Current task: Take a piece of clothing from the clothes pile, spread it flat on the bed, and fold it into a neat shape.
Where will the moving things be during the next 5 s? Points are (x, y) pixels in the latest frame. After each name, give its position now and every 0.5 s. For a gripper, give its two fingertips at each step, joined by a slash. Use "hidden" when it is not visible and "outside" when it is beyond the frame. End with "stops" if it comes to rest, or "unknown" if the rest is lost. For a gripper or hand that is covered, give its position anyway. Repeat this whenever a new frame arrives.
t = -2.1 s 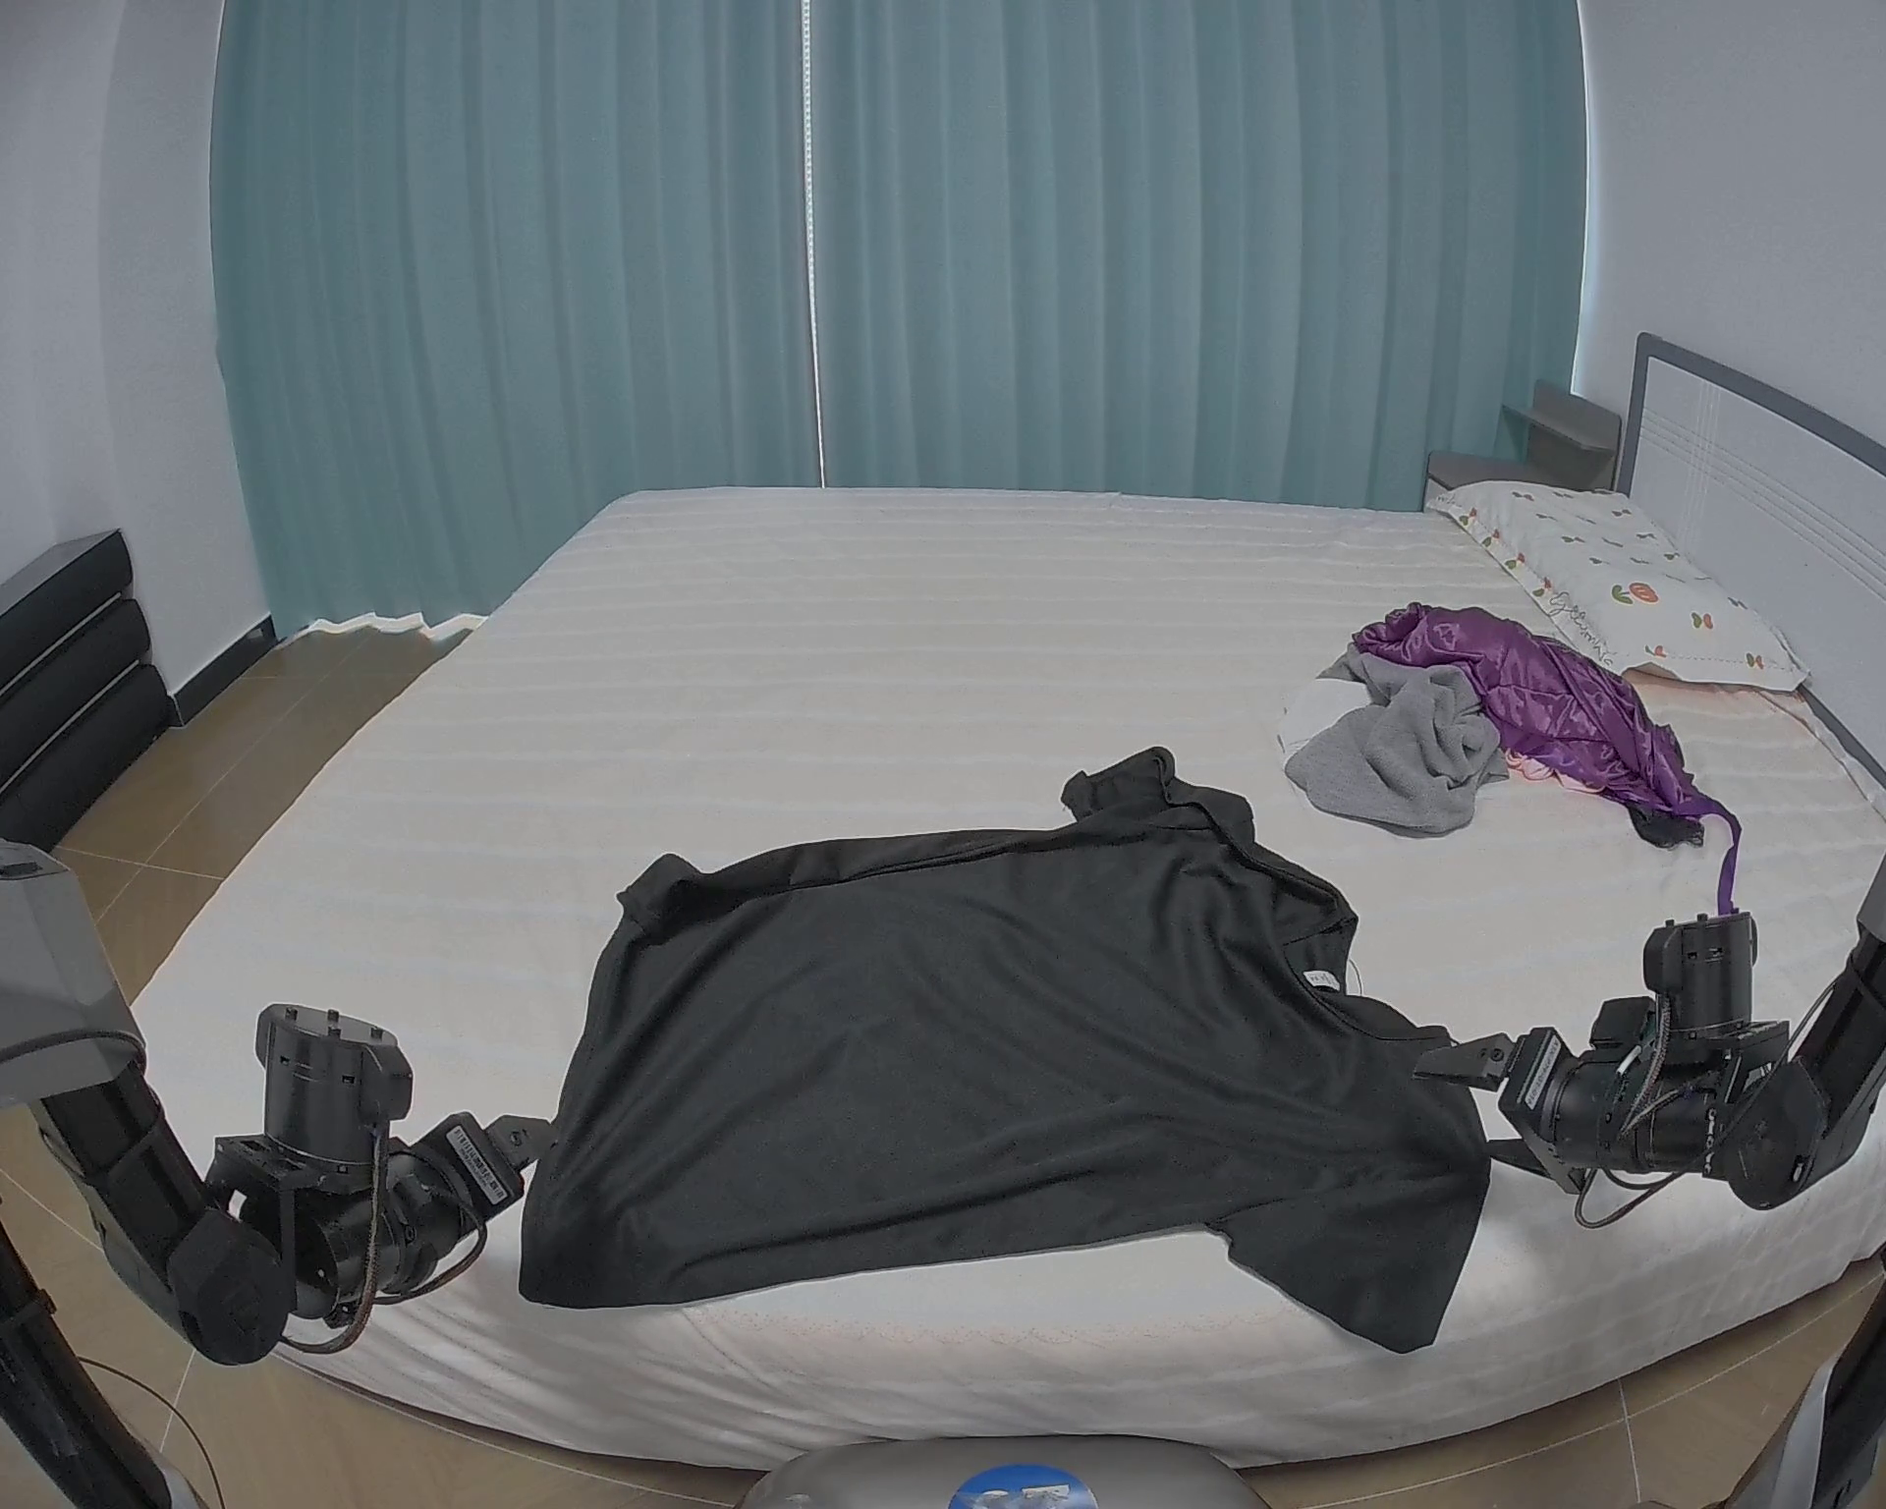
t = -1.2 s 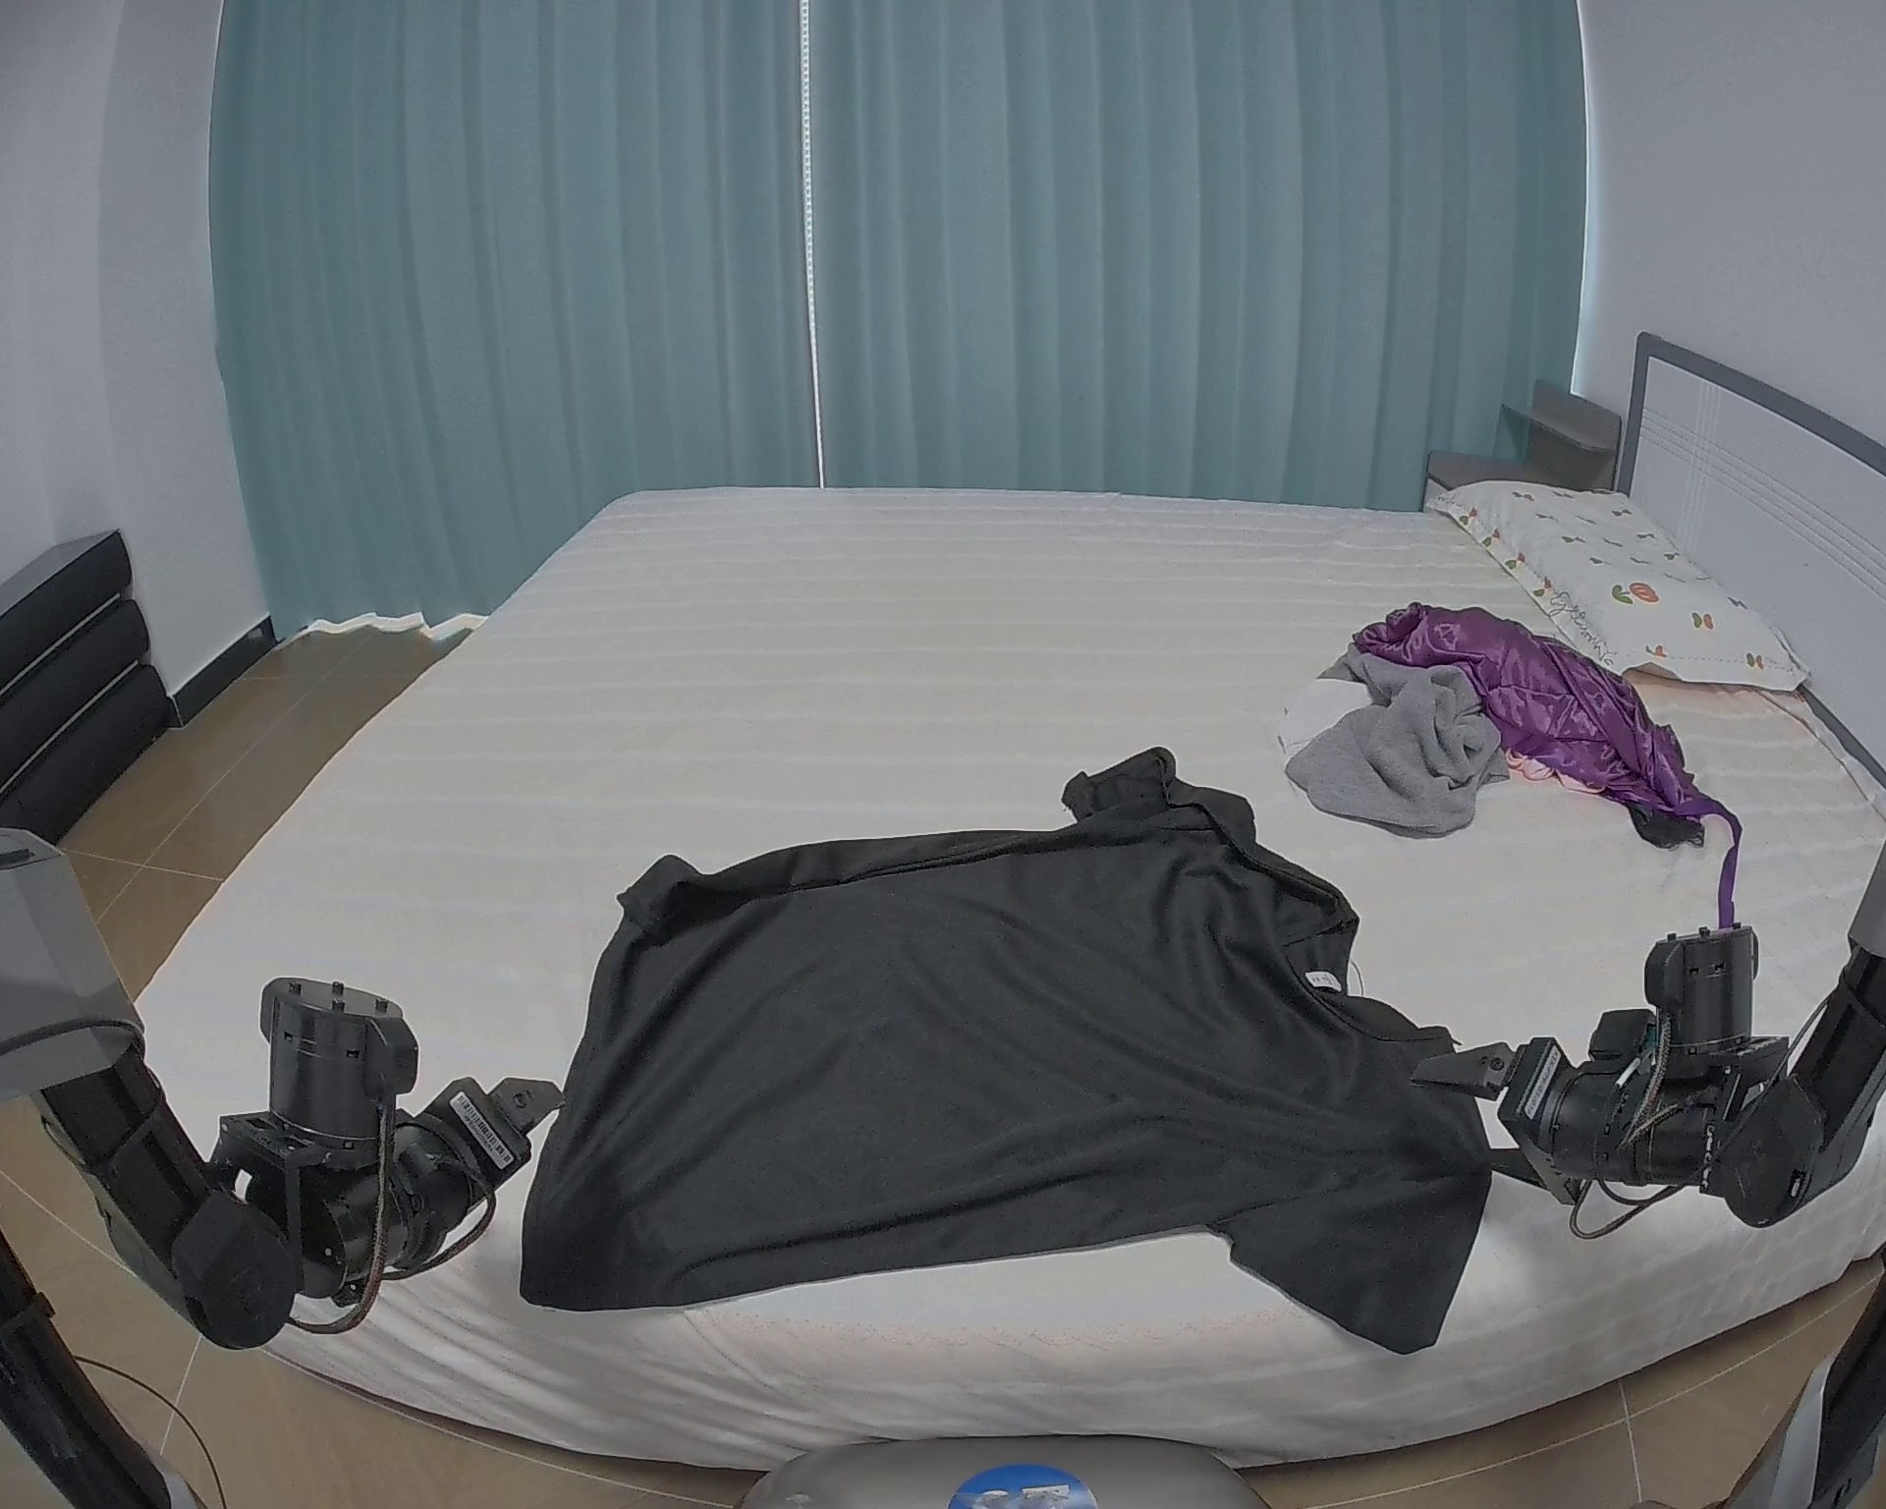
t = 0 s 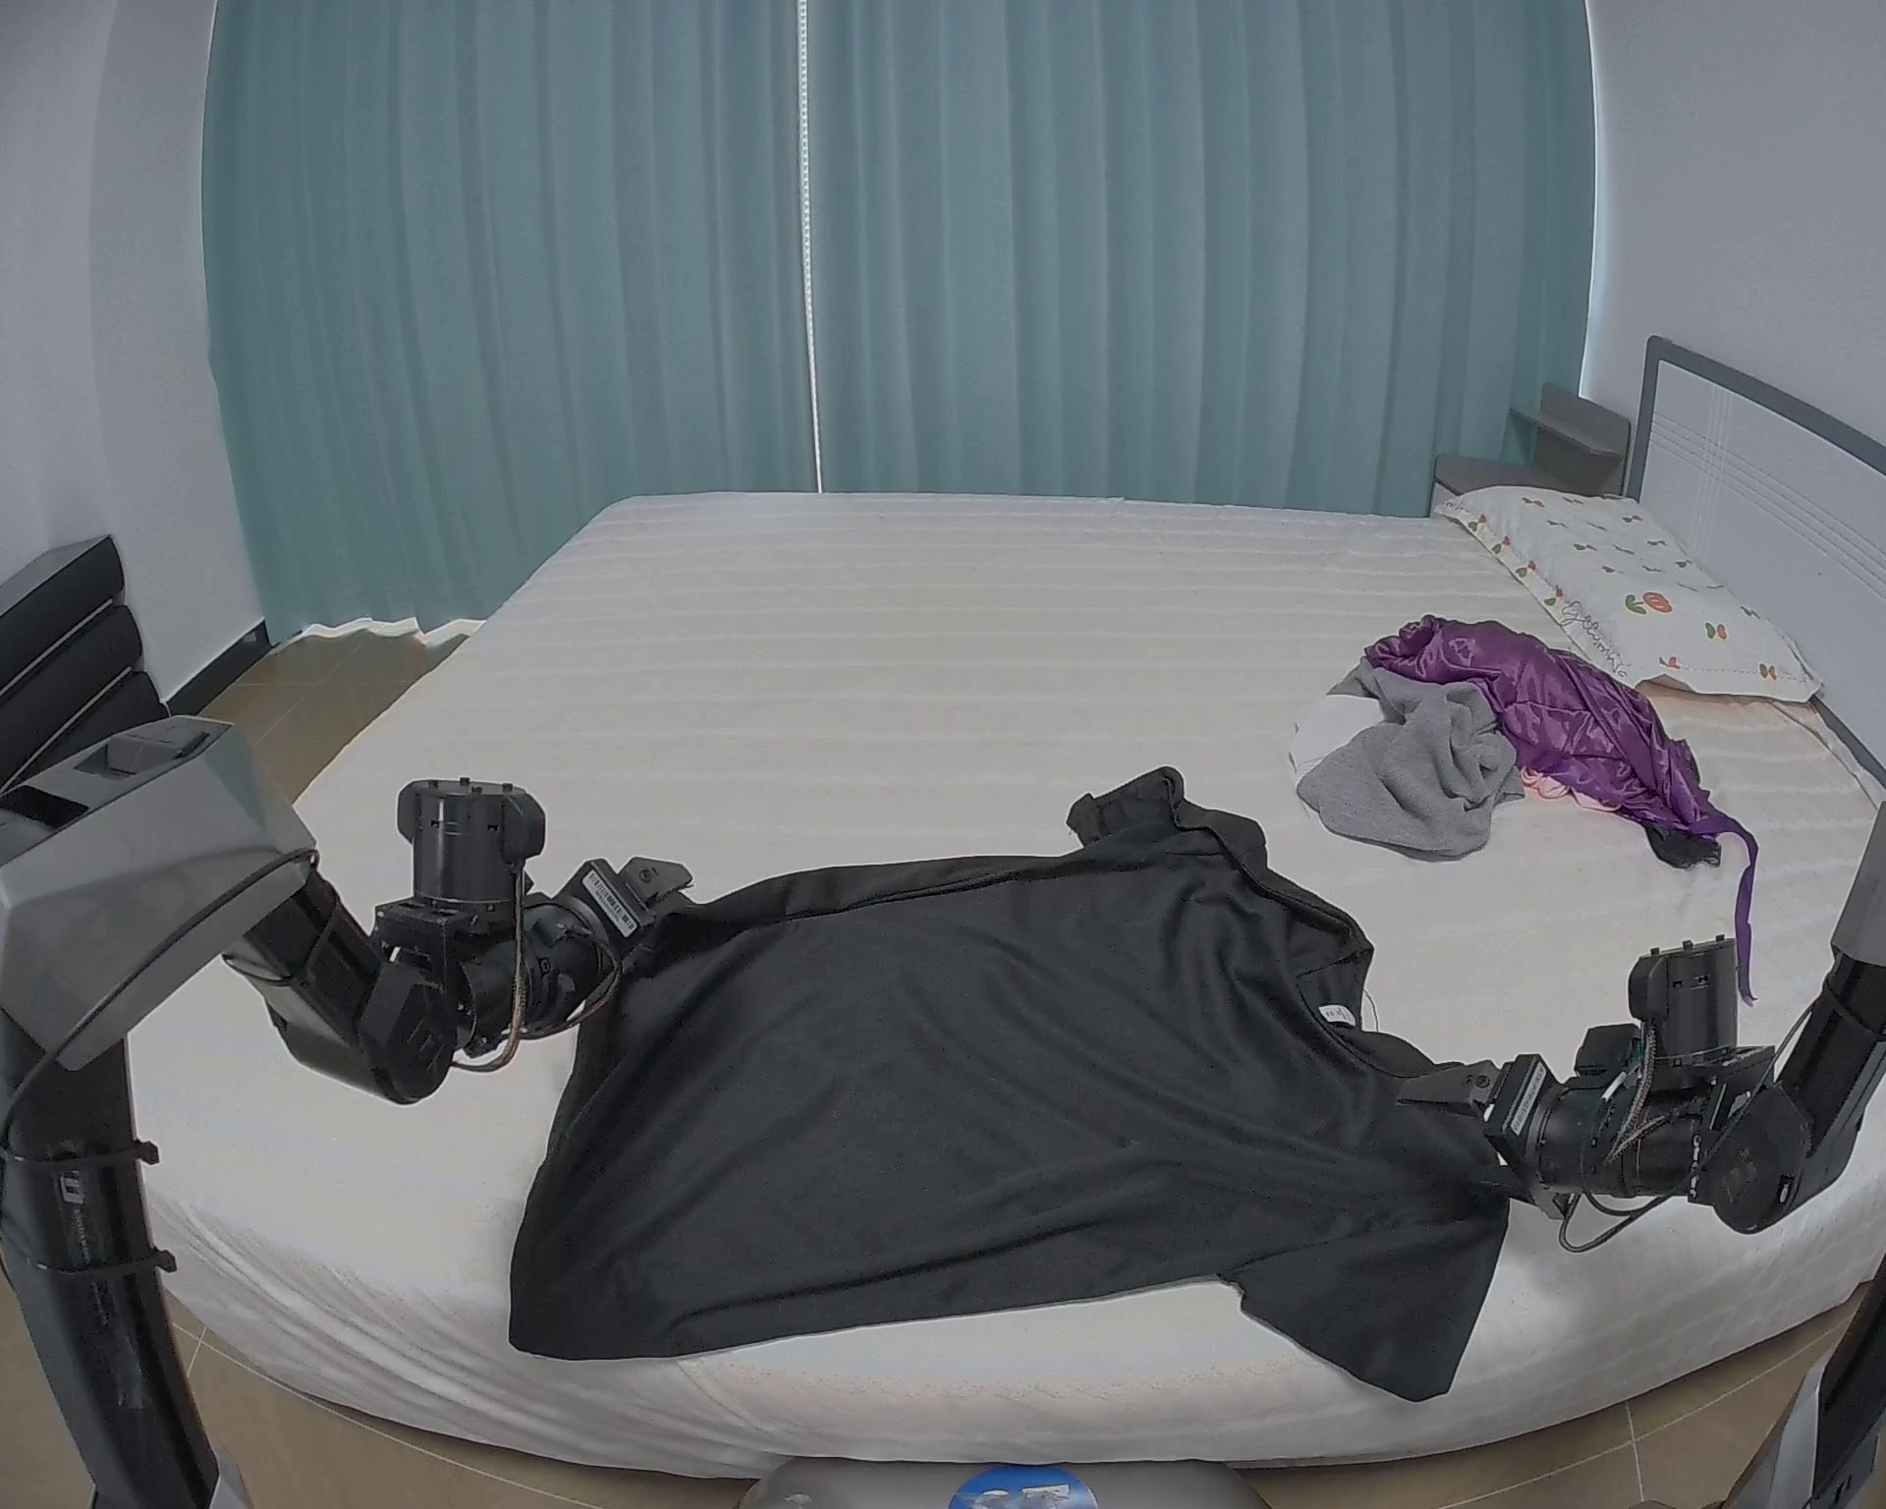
robot's left gripper: (593, 964)/(677, 875) (605, 934)/(689, 859) (630, 891)/(643, 878) (601, 785)/(605, 780) (586, 841)/(643, 779) (543, 908)/(614, 827) (488, 1057)/(565, 969) (482, 1208)/(559, 1115) (481, 1234)/(564, 1146) (514, 1229)/(520, 1223) (486, 1227)/(490, 1223)
robot's right gripper: (1406, 1097)/(1473, 1173) (1404, 1086)/(1468, 1169) (1405, 1092)/(1469, 1175) (1406, 1074)/(1468, 1156) (1411, 1040)/(1465, 1127) (1411, 1054)/(1465, 1141) (1410, 1068)/(1465, 1154) (1410, 1085)/(1466, 1170) stops

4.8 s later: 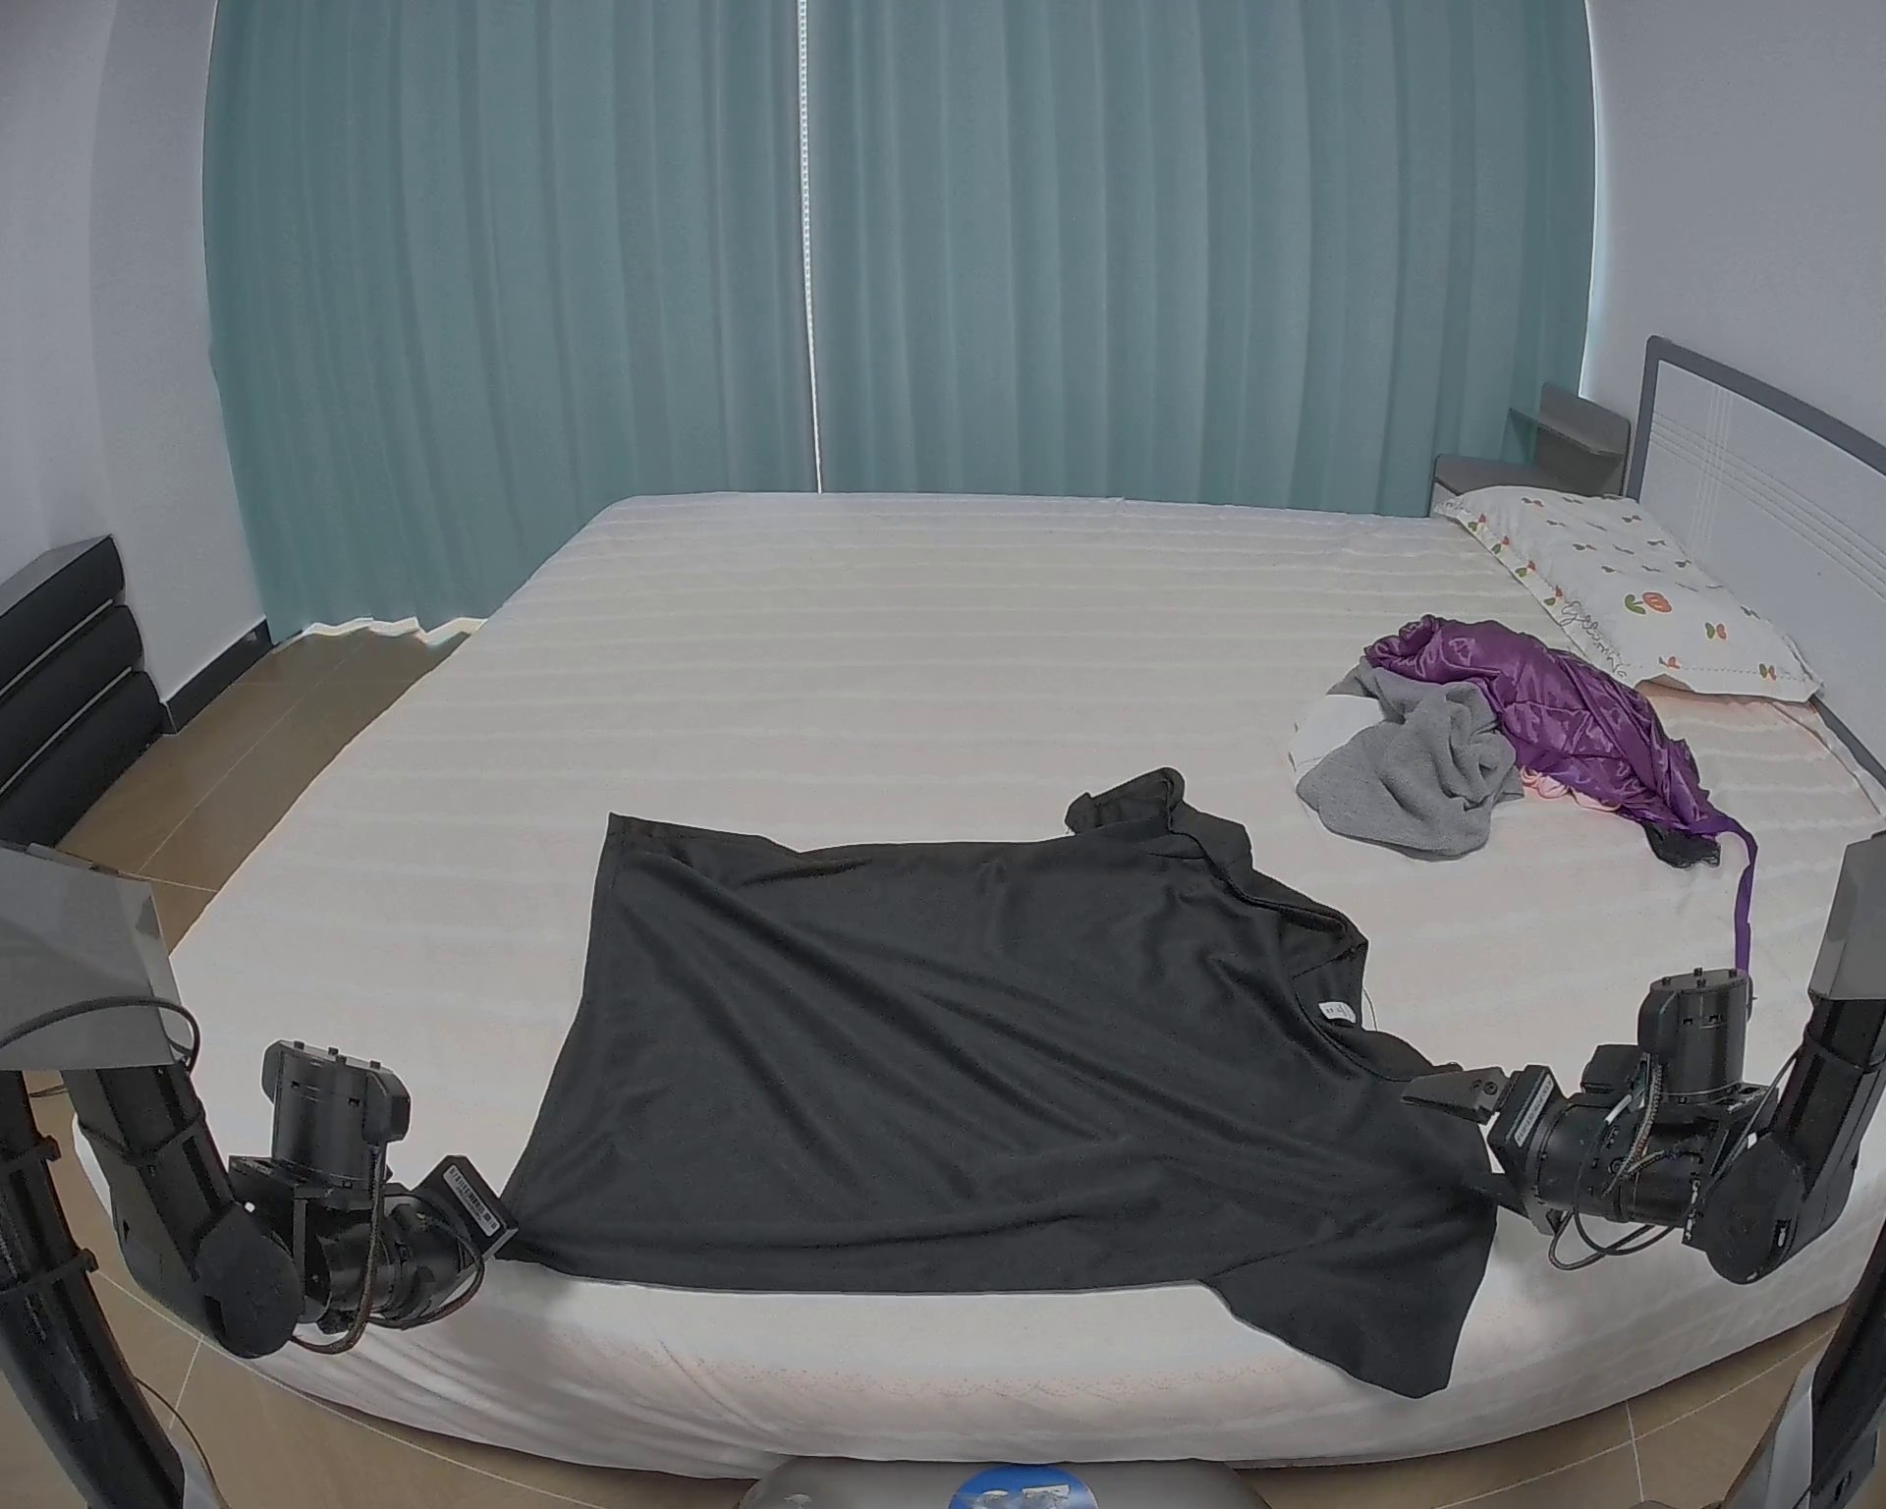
robot's right gripper: (1412, 1094)/(1469, 1178) (1421, 1093)/(1482, 1173) (1426, 1134)/(1503, 1196) (1436, 1169)/(1456, 1185) (1433, 1076)/(1436, 1080) (1399, 1010)/(1403, 1013) (1366, 1009)/(1375, 1014) (1361, 987)/(1444, 1032) (1374, 1136)/(1453, 1172) (1339, 1189)/(1395, 1208) (1415, 1208)/(1419, 1210)

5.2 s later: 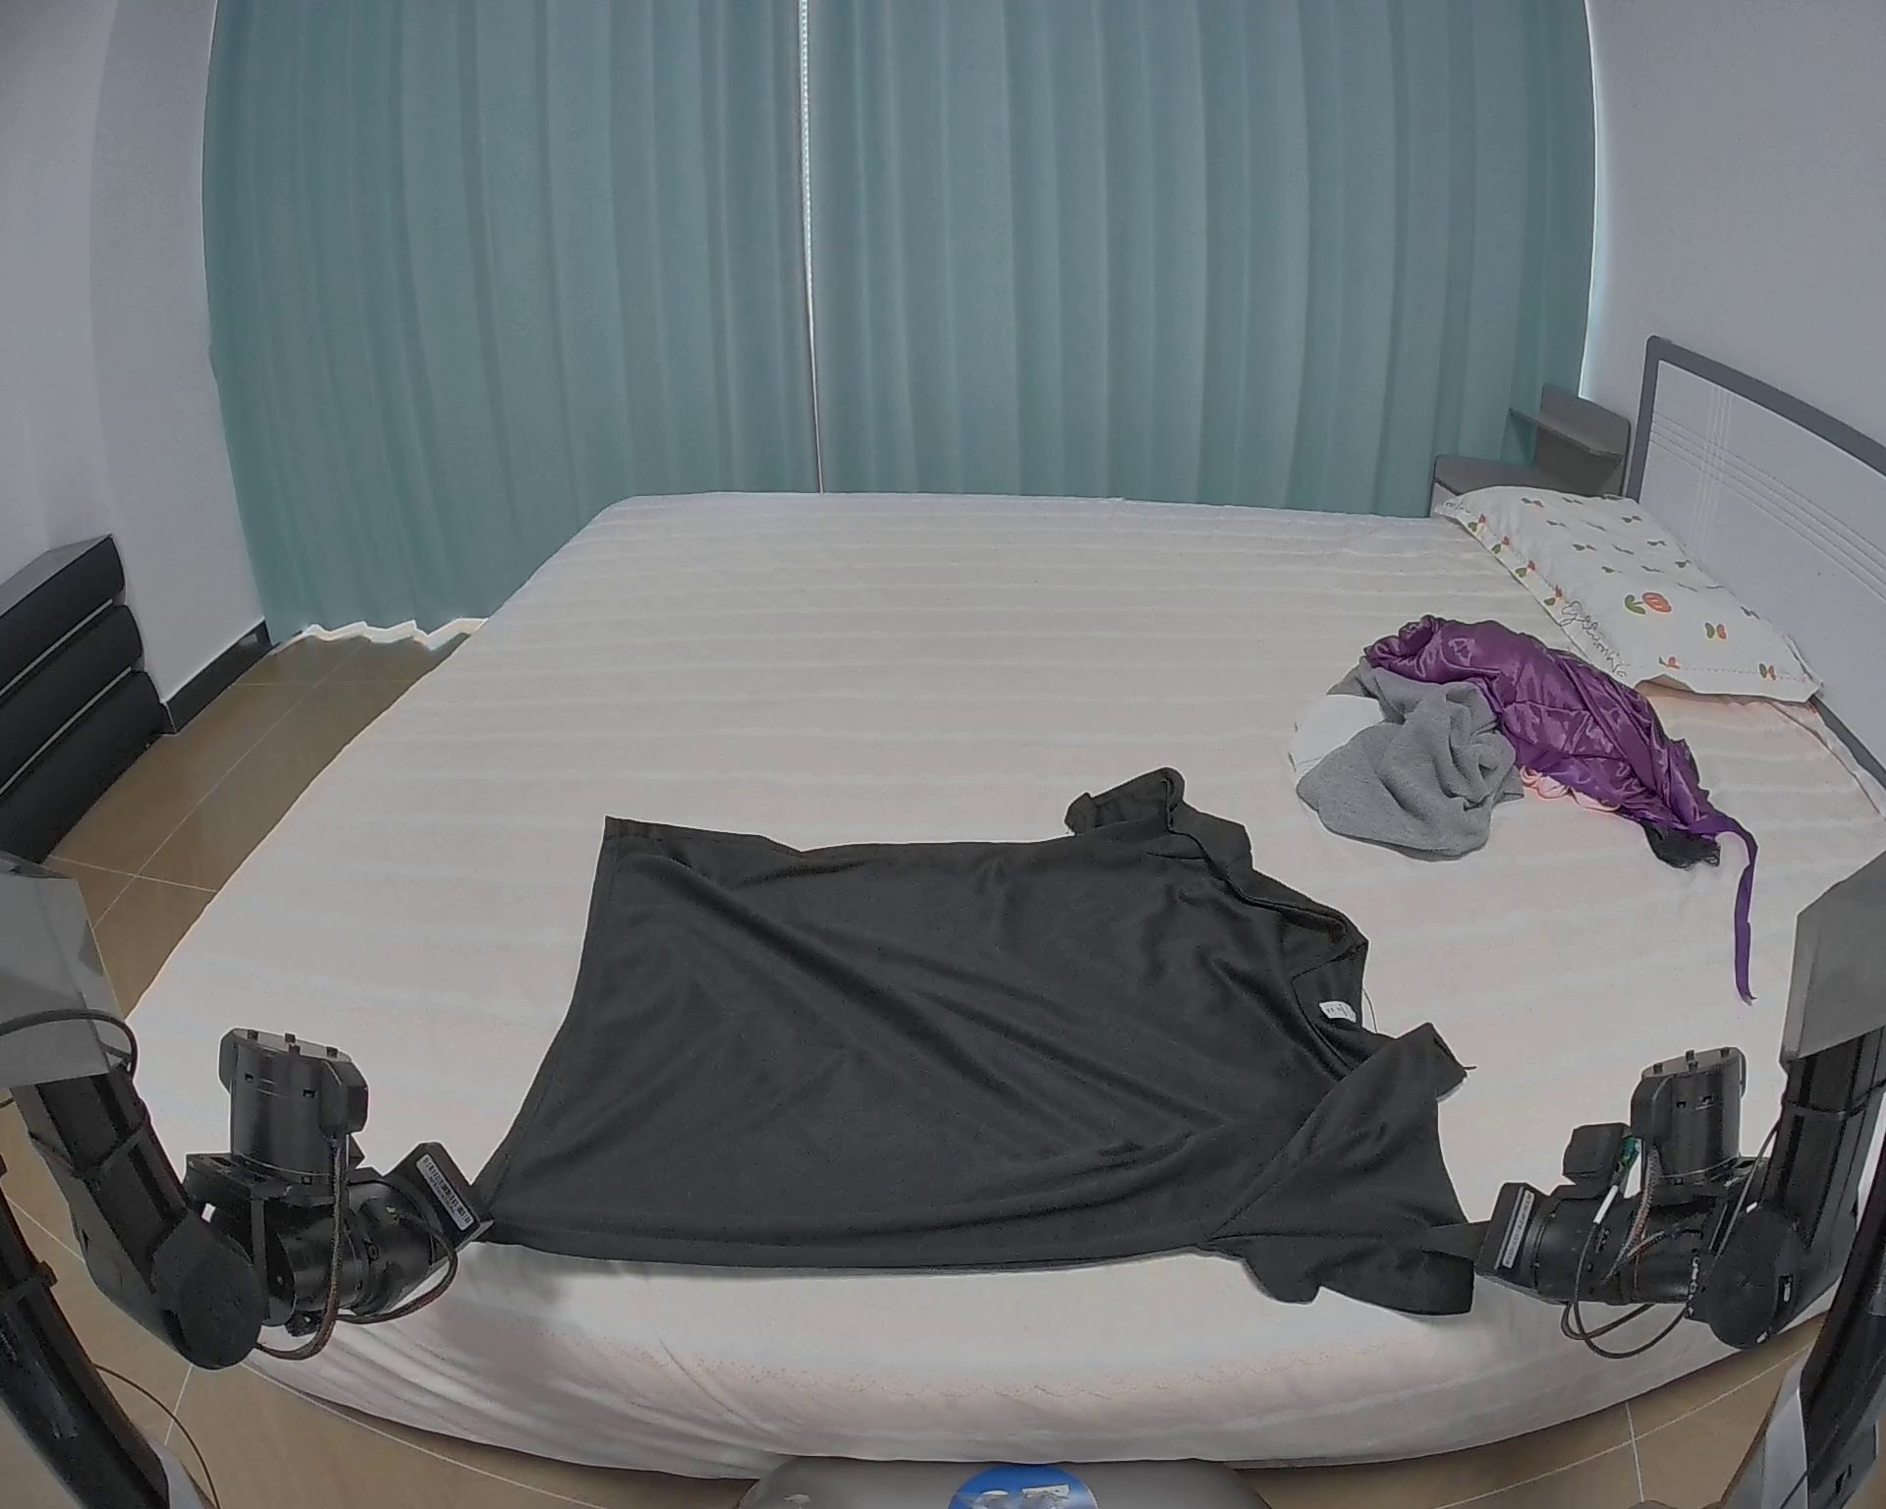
black T-shirt: (993, 1052) (1002, 1070) (996, 1085) (996, 1085) (997, 1085) (1000, 1085) (1002, 1085) (999, 1091) (999, 1091) (1002, 1091) (1043, 1096)
robot's left gripper: (472, 1211)/(477, 1206) (459, 1226)/(464, 1223) (452, 1246)/(458, 1243) (452, 1249)/(458, 1246) (451, 1248)/(457, 1245) (452, 1249)/(458, 1246) (452, 1251)/(458, 1249) (396, 1265)/(503, 1212) (403, 1240)/(506, 1180) (407, 1226)/(505, 1157) (417, 1185)/(509, 1106)
robot's right gripper: (1430, 1239)/(1434, 1241) (1463, 1280)/(1468, 1282) (1459, 1346)/(1490, 1350) (1426, 1253)/(1514, 1275) (1418, 1187)/(1478, 1203) (1478, 1240)/(1483, 1241) (1490, 1278)/(1495, 1279) (1444, 1218)/(1530, 1248) (1460, 1140)/(1523, 1209) stops

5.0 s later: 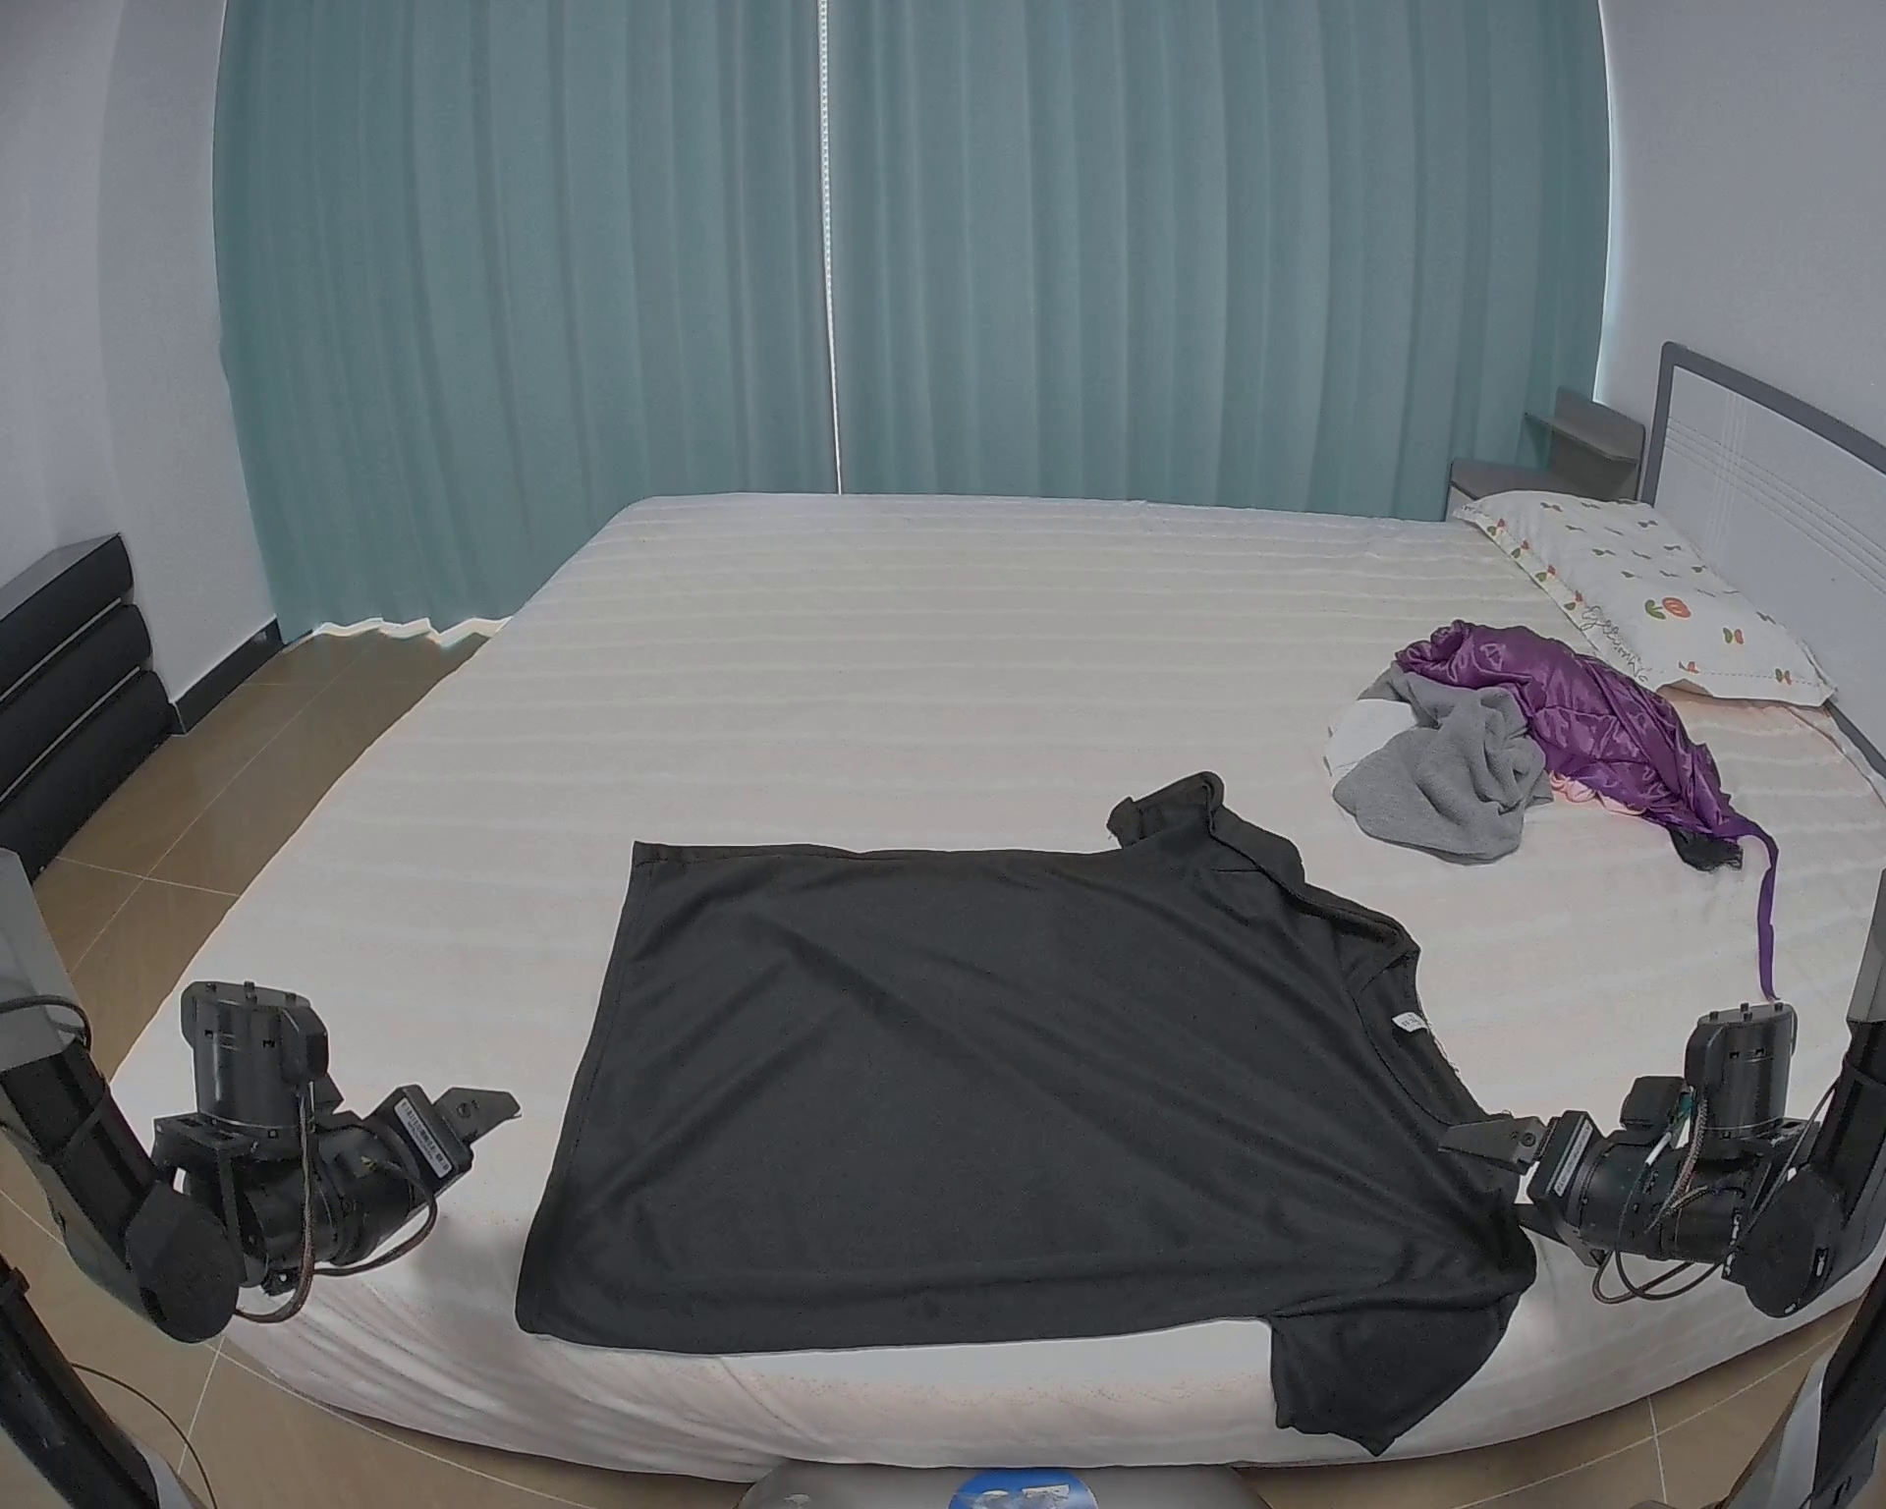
robot's left gripper: (417, 1185)/(509, 1106) (482, 961)/(568, 873) (605, 851)/(685, 774) (607, 868)/(684, 797) (637, 856)/(649, 845) (608, 832)/(612, 828) (574, 808)/(578, 803) (566, 816)/(570, 812) stops
robot's right gripper: (1449, 1142)/(1512, 1210) (1447, 1129)/(1504, 1205) (1441, 1132)/(1497, 1209) (1425, 1147)/(1484, 1222) (1429, 1110)/(1485, 1185) (1399, 940)/(1467, 1009) (1292, 798)/(1375, 863) (1179, 847)/(1265, 907) (1232, 824)/(1309, 885) (1320, 793)/(1391, 858) (1266, 821)/(1350, 870)

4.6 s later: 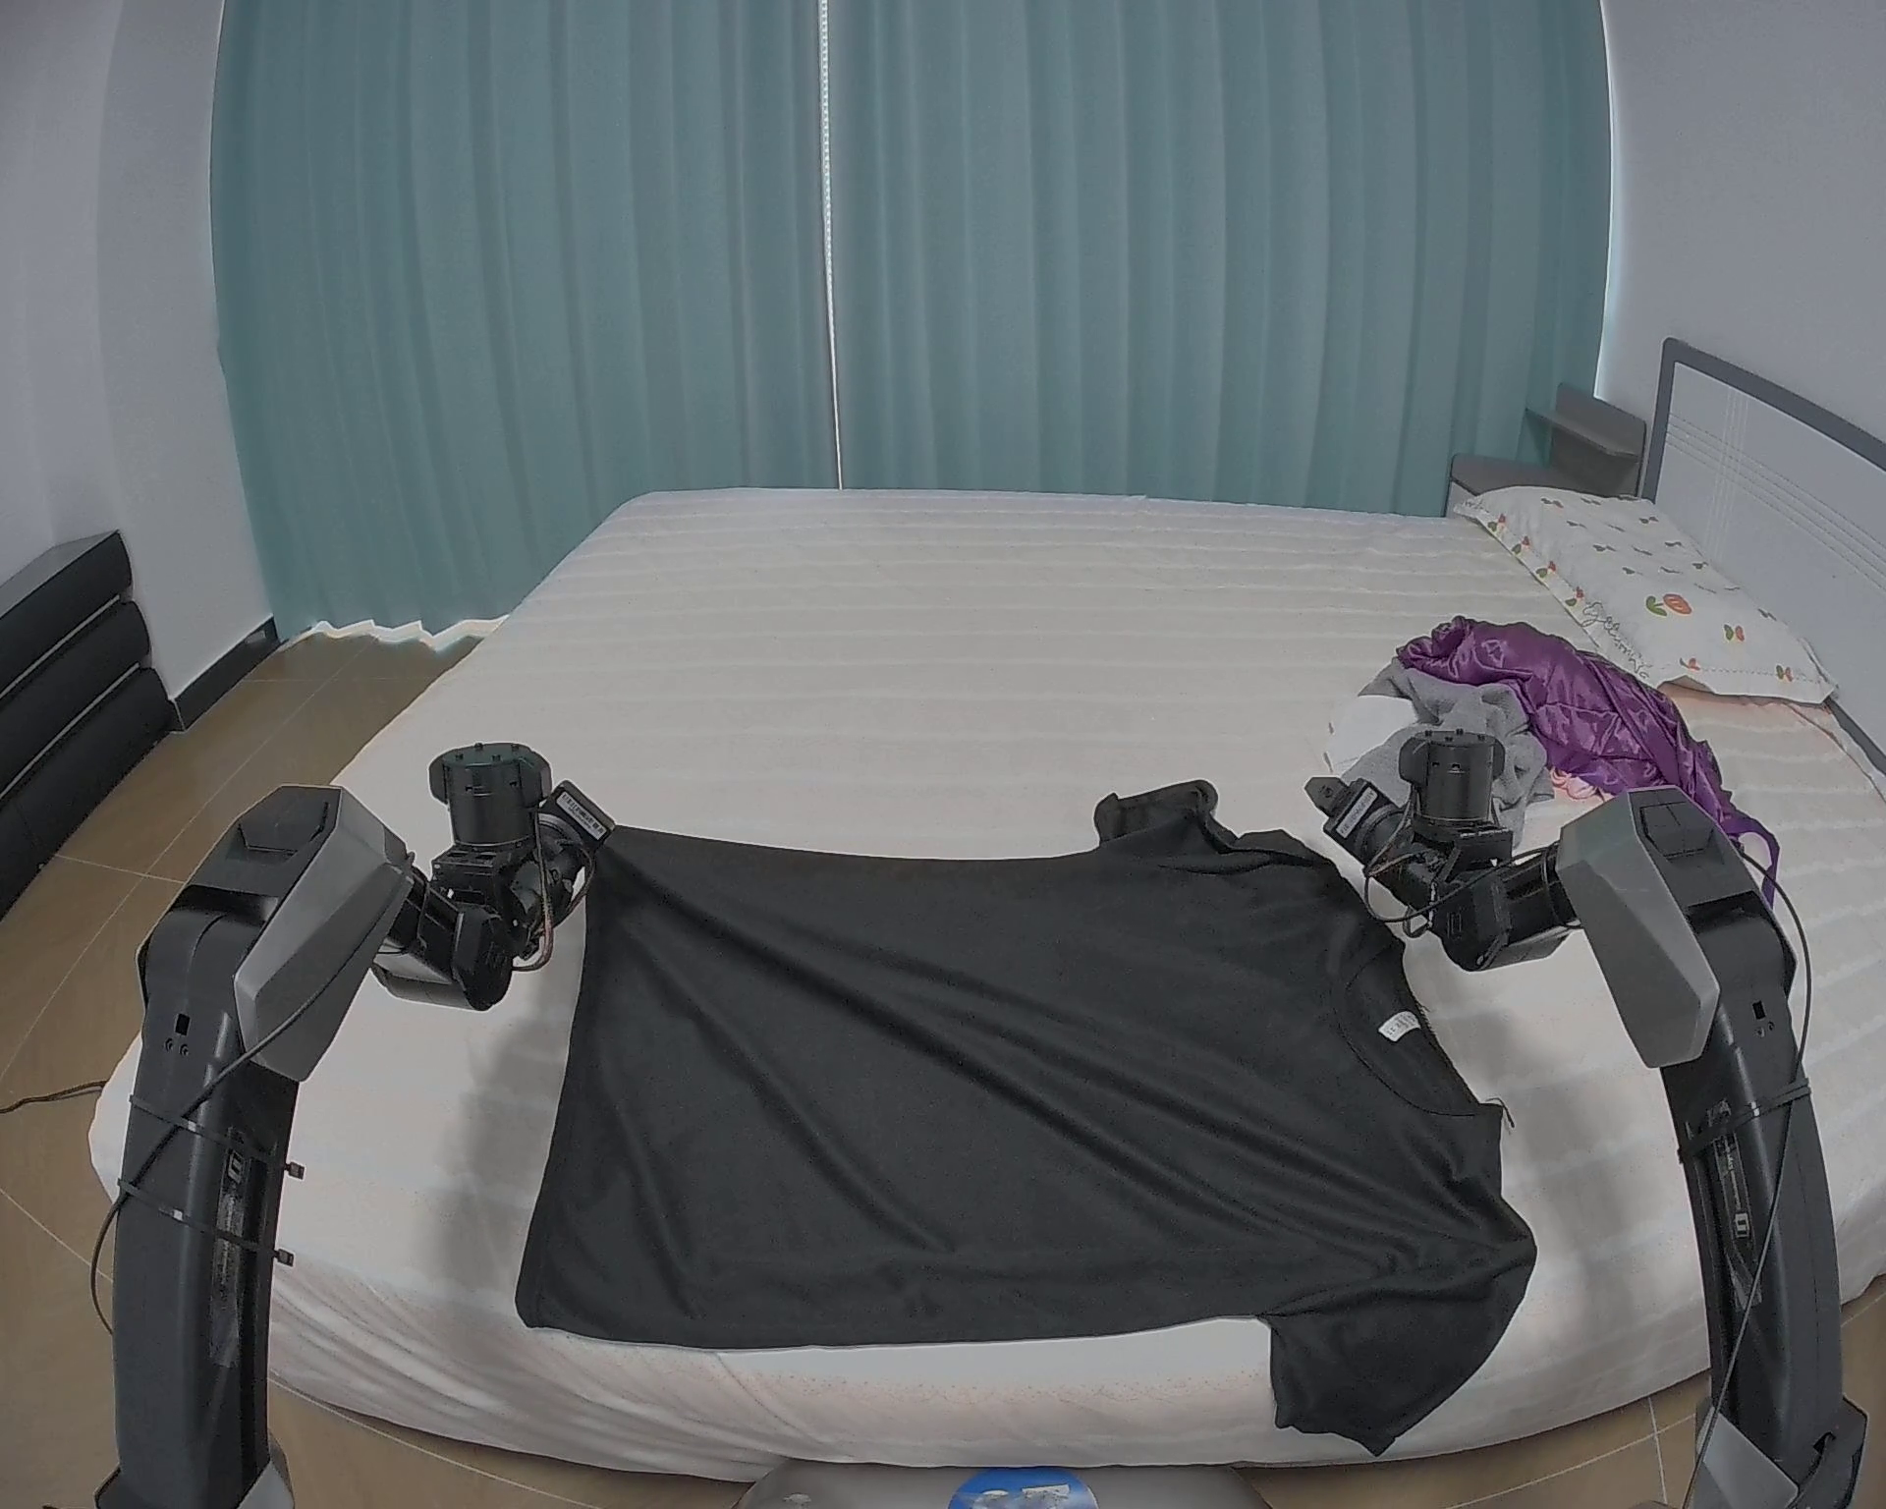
robot's left gripper: (571, 824)/(575, 819) (571, 824)/(575, 819) (572, 817)/(575, 813) (578, 809)/(581, 804) (579, 812)/(582, 808) (579, 804)/(583, 799) (581, 794)/(584, 790) (582, 809)/(586, 805) (583, 800)/(586, 796) (581, 793)/(584, 788) (543, 840)/(609, 760)
robot's right gripper: (1311, 792)/(1383, 856) (1266, 829)/(1346, 875) (1320, 812)/(1324, 815) (1317, 805)/(1342, 820) (1280, 842)/(1340, 876) (1349, 809)/(1353, 812) (1352, 808)/(1359, 812) (1307, 854)/(1387, 901) (1363, 841)/(1367, 844) (1364, 813)/(1388, 830) (1333, 844)/(1415, 902)

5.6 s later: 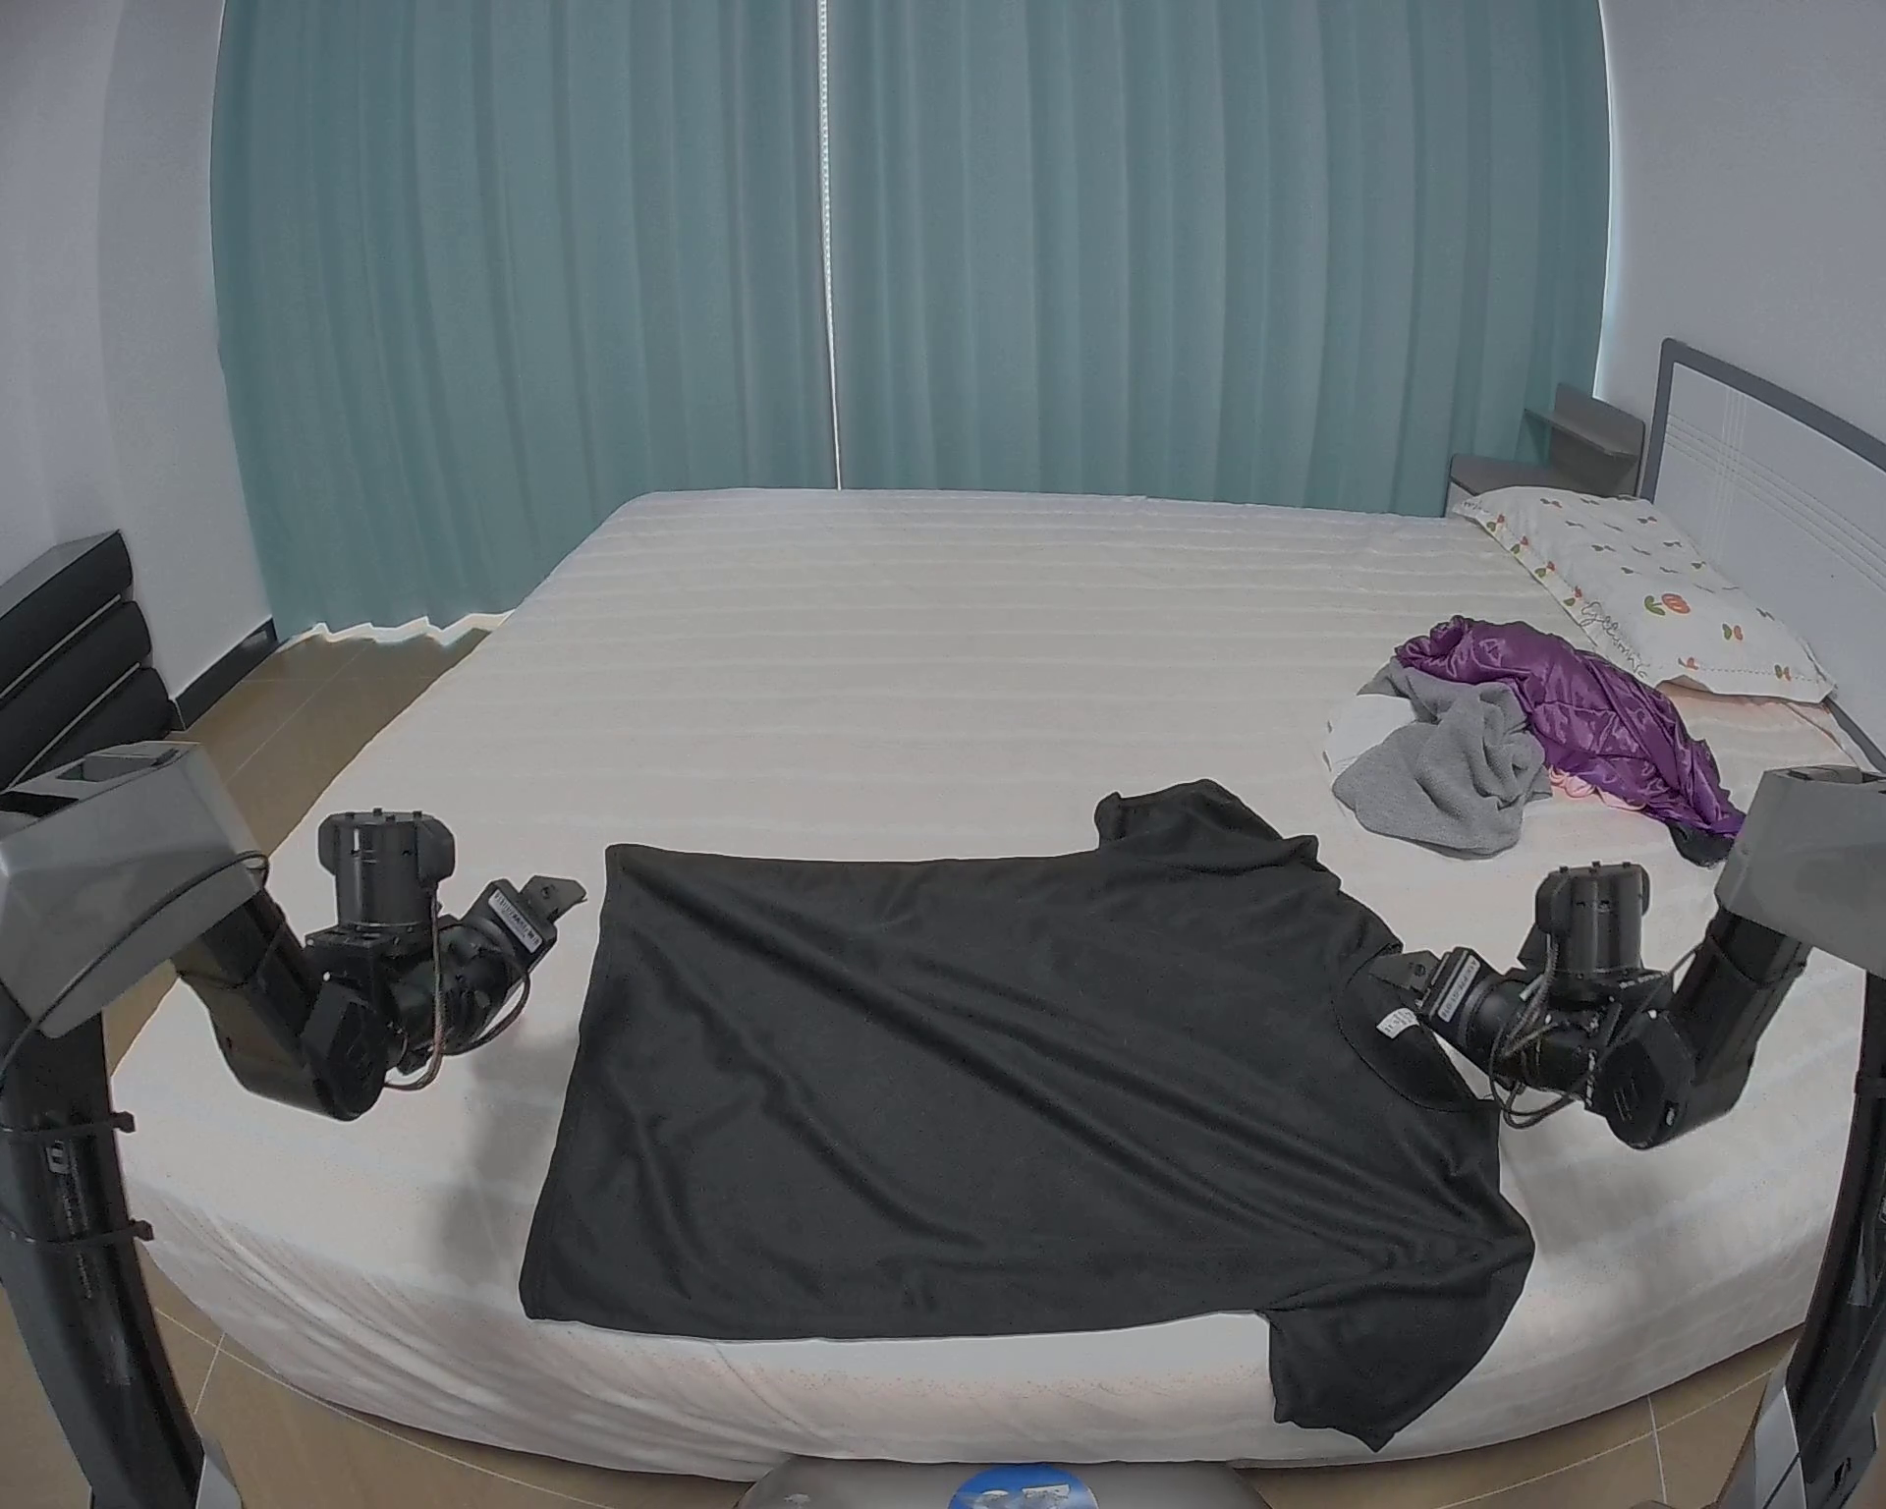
black T-shirt: (1037, 1088) (1037, 1045) (1013, 1032) (974, 1038) (957, 1040) stops
robot's left gripper: (500, 981)/(575, 891) (488, 1091)/(557, 982) (508, 1114)/(579, 1003) (477, 1199)/(564, 1109) (467, 1243)/(554, 1158) (482, 1217)/(528, 1170) (484, 1204)/(489, 1199) (475, 1193)/(480, 1189) stops
robot's right gripper: (1379, 971)/(1458, 1037) (1424, 1038)/(1488, 1116) (1426, 1075)/(1489, 1153) (1424, 1090)/(1487, 1167) (1420, 1108)/(1484, 1184) (1414, 1118)/(1479, 1193) (1405, 1155)/(1477, 1220) (1373, 1220)/(1455, 1255) (1321, 1250)/(1406, 1264) (1334, 1229)/(1421, 1238) (1299, 1255)/(1388, 1251)

